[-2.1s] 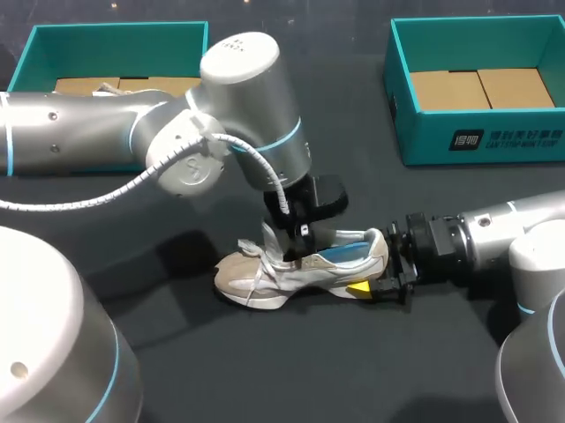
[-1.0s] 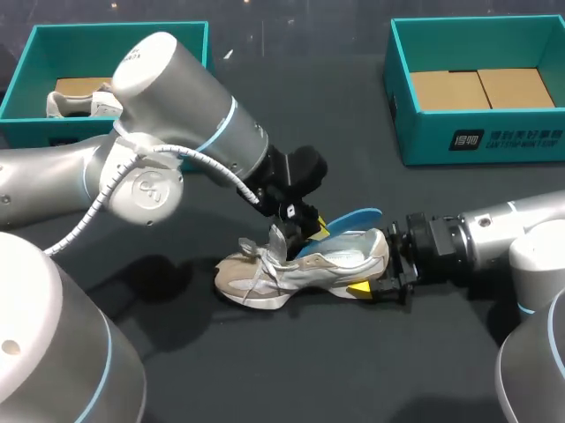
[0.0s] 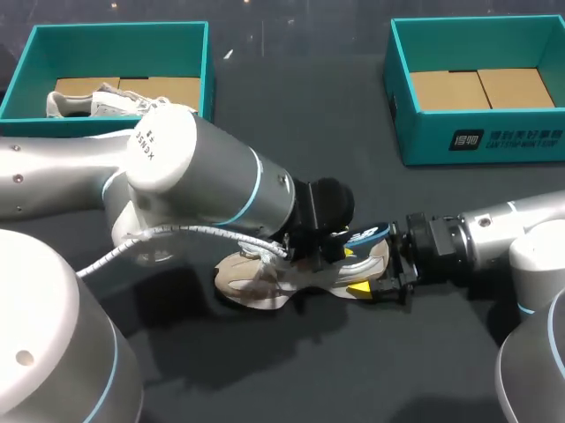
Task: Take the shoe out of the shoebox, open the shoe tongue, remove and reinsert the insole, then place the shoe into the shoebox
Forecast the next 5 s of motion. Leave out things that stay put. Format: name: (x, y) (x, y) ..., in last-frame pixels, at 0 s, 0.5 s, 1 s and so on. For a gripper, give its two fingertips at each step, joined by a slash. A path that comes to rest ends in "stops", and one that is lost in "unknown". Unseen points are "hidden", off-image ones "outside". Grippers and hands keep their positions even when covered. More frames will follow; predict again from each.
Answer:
blue and black insole: (318, 253) (319, 250) (321, 245) (325, 246) (332, 241) (341, 231) (346, 219) (345, 205) (343, 191) (329, 183) (318, 160)
robot's left gripper: (343, 233)/(347, 253) (348, 241)/(351, 251) (355, 227)/(356, 229) (351, 229)/(357, 247) (352, 237)/(356, 248) (362, 233)/(363, 235) (368, 214)/(368, 216) (366, 207)/(367, 209) (374, 184)/(375, 186) (352, 173)/(353, 175) (339, 145)/(340, 146)

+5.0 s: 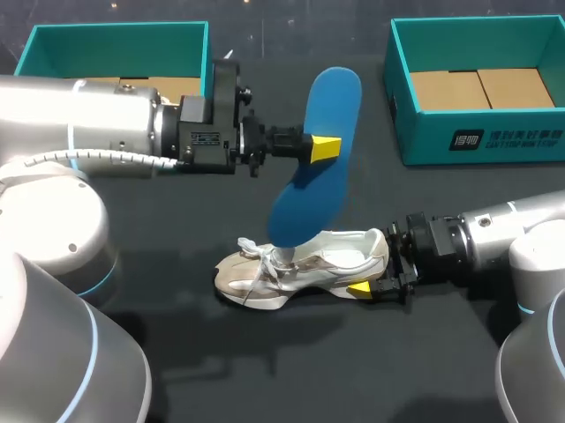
blue and black insole: (318, 160) (301, 174) (278, 192) (279, 200) (279, 206) stops
robot's left gripper: (339, 145)/(340, 146) (322, 156)/(323, 157) (297, 174)/(297, 175) (291, 180)/(291, 181) (296, 185)/(297, 186) stops
robot's right gripper: (348, 290)/(342, 253) (348, 290)/(342, 253) (348, 290)/(342, 253) (348, 290)/(342, 253) (348, 290)/(342, 253) (353, 293)/(347, 253) (365, 289)/(359, 253) (375, 286)/(370, 253) (374, 283)/(370, 249) (372, 278)/(372, 241) (369, 275)/(370, 238)

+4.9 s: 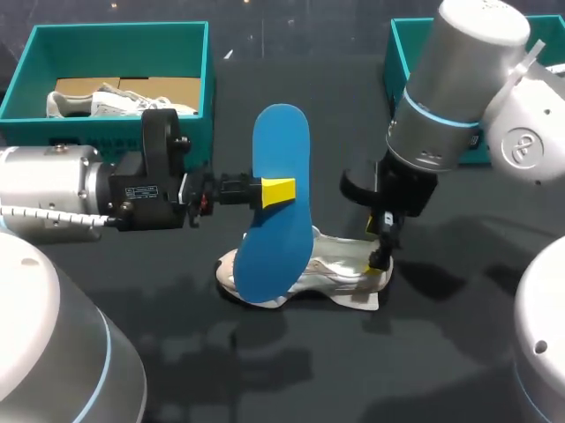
white and beige sneaker: (305, 272) (305, 272) (305, 272) (305, 272) (305, 272) (305, 269) (304, 262) (303, 256) (306, 249) (309, 245) (313, 248)
robot's right gripper: (370, 276)/(371, 239) (369, 275)/(371, 238) (355, 264)/(358, 225) (334, 258)/(336, 219) (332, 260)/(335, 231) (339, 264)/(341, 243) (342, 258)/(342, 255) (340, 242)/(341, 240) (346, 238)/(348, 236) (343, 246)/(345, 244) (336, 257)/(338, 256)

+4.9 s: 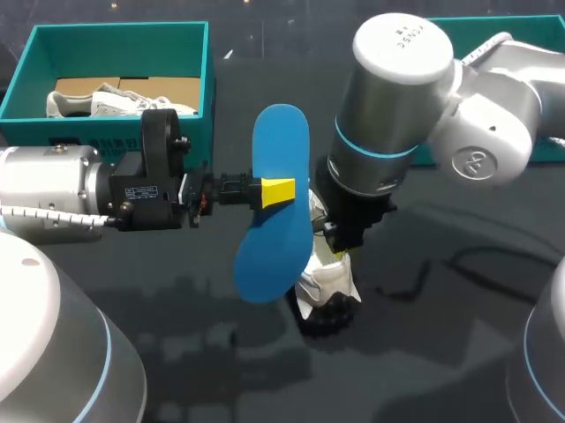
white and beige sneaker: (313, 249) (313, 246) (310, 251) (307, 256) stops
blue and black insole: (275, 207) (275, 207) (275, 207) (275, 207) (275, 207) (275, 207) (275, 198) (280, 155) (290, 147) (294, 150) (295, 145)
robot's left gripper: (294, 186)/(294, 188) (294, 186)/(294, 188) (294, 186)/(294, 188) (294, 186)/(294, 188) (294, 186)/(294, 188) (294, 186)/(294, 188) (294, 186)/(294, 188) (292, 142)/(292, 145) (308, 152)/(309, 155) (321, 163)/(321, 166) (313, 167)/(313, 169)
robot's right gripper: (337, 258)/(340, 257) (336, 258)/(338, 257) (329, 266)/(332, 266) (326, 273)/(329, 273) (322, 276)/(333, 275) (314, 255)/(360, 254) (312, 239)/(358, 242) (330, 220)/(368, 230) (341, 194)/(372, 211) (355, 185)/(381, 207) (375, 146)/(390, 176)

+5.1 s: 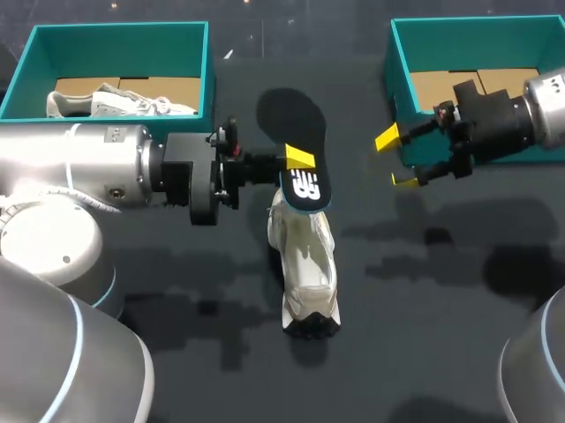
blue and black insole: (296, 148) (302, 161) (316, 153) (333, 148) (343, 147) (348, 151) (347, 152) (345, 152) (345, 158) (345, 165) (341, 174)
robot's left gripper: (313, 166)/(313, 169) (317, 181)/(317, 183) (330, 172)/(330, 174) (349, 169)/(348, 170) (362, 164)/(361, 166) (366, 168)/(366, 170) (366, 170)/(365, 171) (359, 162)/(355, 176) (311, 130)/(300, 171) (301, 114)/(285, 157) (304, 89)/(275, 128)
robot's right gripper: (376, 148)/(391, 178) (381, 135)/(390, 168) (373, 128)/(378, 162) (355, 123)/(357, 159) (346, 130)/(347, 152) (343, 133)/(343, 148) (344, 139)/(344, 149) (343, 145)/(343, 147) (343, 156)/(343, 158) (341, 158)/(341, 160) (338, 169)/(338, 171)

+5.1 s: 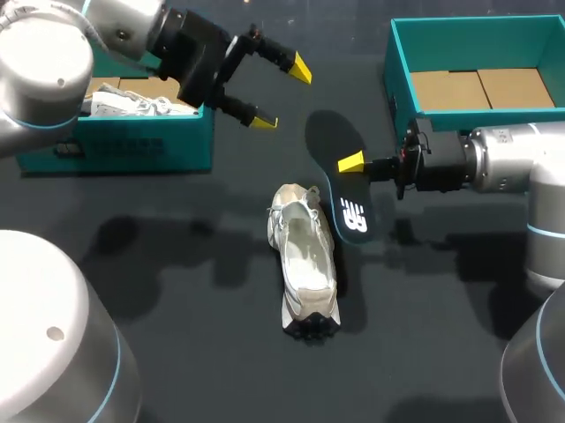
robot's left gripper: (307, 83)/(277, 123) (329, 59)/(285, 92) (345, 66)/(291, 83) (369, 78)/(311, 84) (375, 91)/(317, 92) (368, 89)/(312, 101) (344, 87)/(295, 115) (338, 88)/(295, 122) (315, 99)/(281, 137) (302, 119)/(276, 157) (301, 119)/(283, 159)

